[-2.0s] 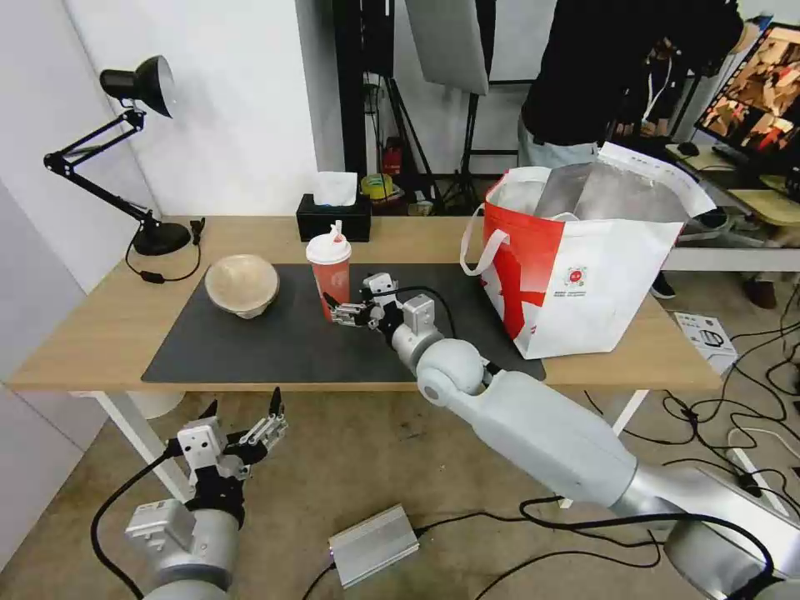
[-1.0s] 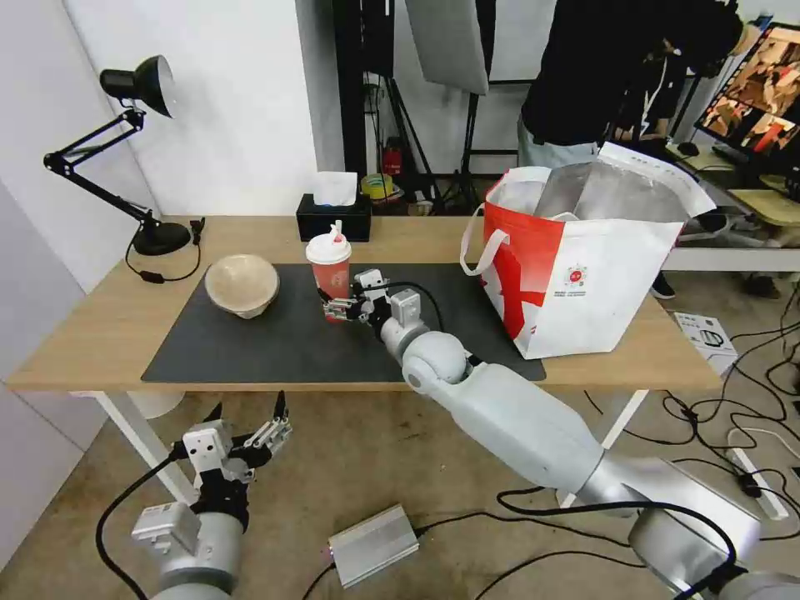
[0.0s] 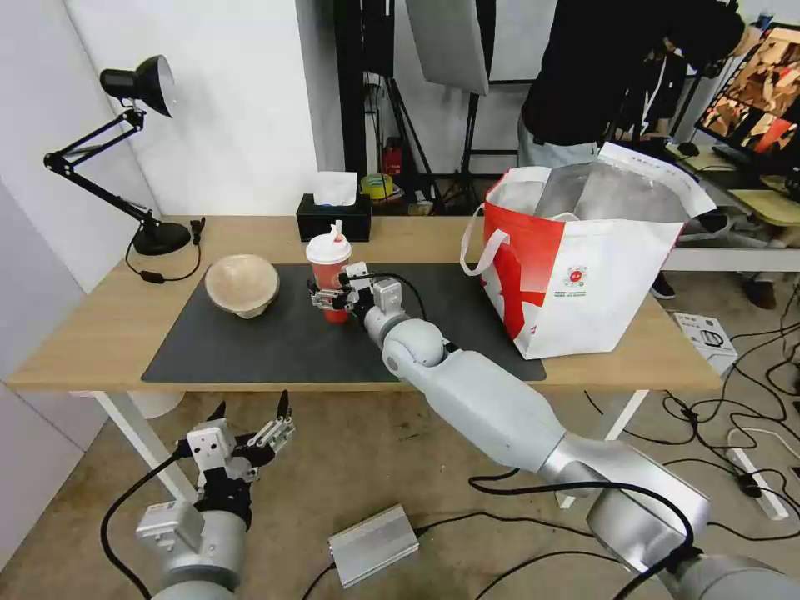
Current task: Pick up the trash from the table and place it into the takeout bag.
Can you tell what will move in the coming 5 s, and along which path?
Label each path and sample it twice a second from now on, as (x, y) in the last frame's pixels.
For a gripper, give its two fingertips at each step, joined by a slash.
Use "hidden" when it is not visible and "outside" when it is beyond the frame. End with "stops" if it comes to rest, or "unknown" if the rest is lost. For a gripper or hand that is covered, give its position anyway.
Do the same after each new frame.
red paper cup with white lid and straw: (331, 275) (333, 274) (335, 274) (341, 271) (352, 266) (368, 255) (389, 241) (414, 215) (439, 185) (464, 155) (504, 142)
robot's right gripper: (352, 268)/(309, 282) (351, 269)/(309, 283) (340, 273)/(319, 280) (334, 278)/(331, 279) (348, 263)/(346, 264) (362, 254)/(361, 255) (379, 244)/(378, 244) (386, 224)/(384, 225) (410, 197)/(408, 197) (439, 164)/(438, 164) (487, 143)/(485, 144)

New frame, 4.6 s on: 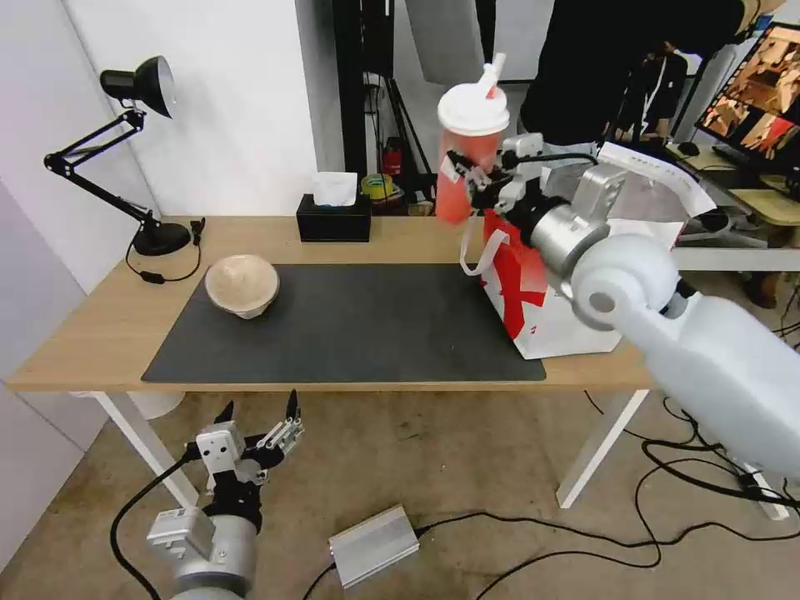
red paper cup with white lid and straw: (469, 149) (512, 140) (550, 135) (564, 147) (577, 159) (576, 173) (568, 178) stops
robot's left gripper: (230, 407)/(295, 393) (234, 407)/(298, 393) (242, 405)/(306, 393) (251, 402)/(313, 392) (255, 403)/(317, 393) (253, 406)/(315, 395) (254, 406)/(317, 396) (254, 406)/(317, 396) (255, 406)/(318, 395) stops
robot's right gripper: (451, 155)/(449, 156) (499, 140)/(497, 141) (544, 137)/(542, 137) (579, 142)/(577, 143) (580, 160)/(578, 160) (569, 176)/(568, 176) (562, 181)/(561, 181) (561, 186)/(560, 186) (566, 190)/(557, 191) (585, 188)/(546, 195) (597, 187)/(544, 197)

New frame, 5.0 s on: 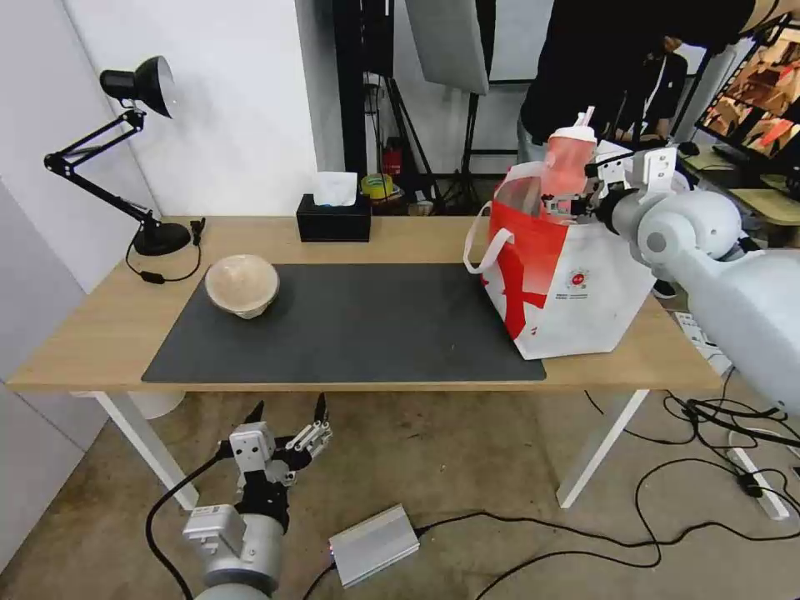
robot's left gripper: (261, 407)/(323, 397) (262, 407)/(325, 397) (263, 406)/(326, 396) (259, 406)/(322, 395) (254, 406)/(317, 394) (248, 406)/(312, 394) (244, 405)/(308, 393) (240, 405)/(305, 392) (239, 406)/(305, 393) (235, 406)/(301, 393) (233, 406)/(299, 393)
robot's right gripper: (597, 187)/(544, 197) (601, 182)/(547, 192) (619, 161)/(561, 172) (614, 130)/(551, 137) (597, 135)/(530, 135) (572, 185)/(506, 184) (547, 231)/(480, 236) (547, 315)/(484, 318) (547, 360)/(483, 365) (550, 375)/(485, 379) (552, 376)/(487, 378)

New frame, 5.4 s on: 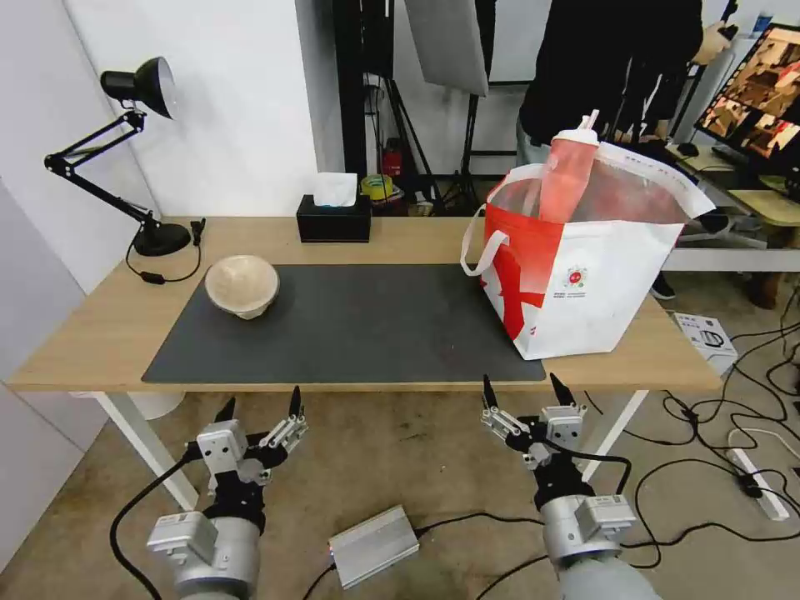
robot's left gripper: (232, 403)/(298, 390) (210, 372)/(270, 349) (216, 361)/(262, 329) (224, 356)/(258, 317) (219, 340)/(246, 297) (214, 336)/(239, 291) (222, 334)/(248, 291) (224, 322)/(248, 279) (225, 322)/(248, 280) (227, 316)/(250, 275) (234, 316)/(258, 276)

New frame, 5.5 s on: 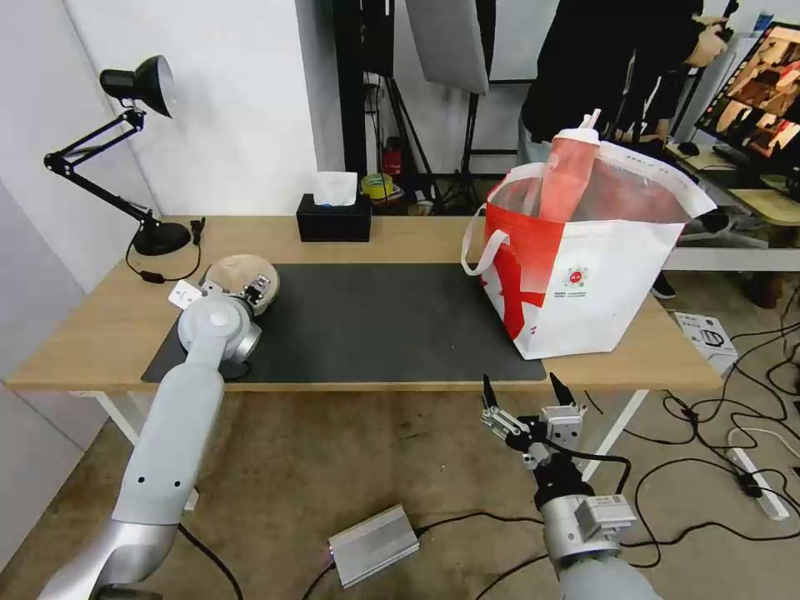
beige paper bowl: (242, 286) (249, 282) (258, 277) (273, 269) (295, 248) (333, 205) (398, 158) (467, 136) (509, 129) (539, 131) (556, 147)
robot's left gripper: (238, 319)/(264, 281) (248, 310)/(263, 286) (252, 297)/(255, 293) (254, 295)/(254, 295) (279, 274)/(279, 273) (313, 230)/(313, 230) (373, 182)/(373, 181) (439, 161)/(440, 161) (483, 151)/(483, 151) (511, 148)/(511, 148) (519, 169)/(519, 169)

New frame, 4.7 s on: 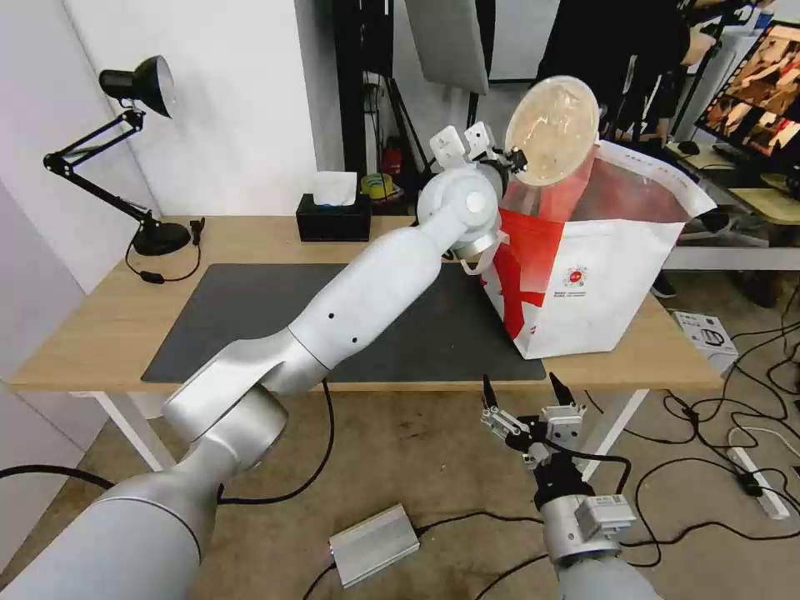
red paper cup with white lid and straw: (565, 180) (567, 182) (567, 186) (570, 187) (575, 187) (581, 188) (582, 191) (581, 192) (579, 194) stops
beige paper bowl: (551, 132) (555, 158) (553, 172) (561, 175) (576, 175) (583, 175) (583, 181) (584, 186) (578, 194) (571, 200) (576, 194)
robot's left gripper: (514, 156)/(514, 156) (518, 178)/(519, 177) (516, 192)/(516, 192) (521, 191)/(521, 190) (536, 181)/(536, 181) (538, 171)/(538, 171) (538, 174)/(538, 174) (543, 181)/(543, 182) (532, 172)/(554, 189) (520, 158)/(565, 191) (524, 141)/(572, 175)

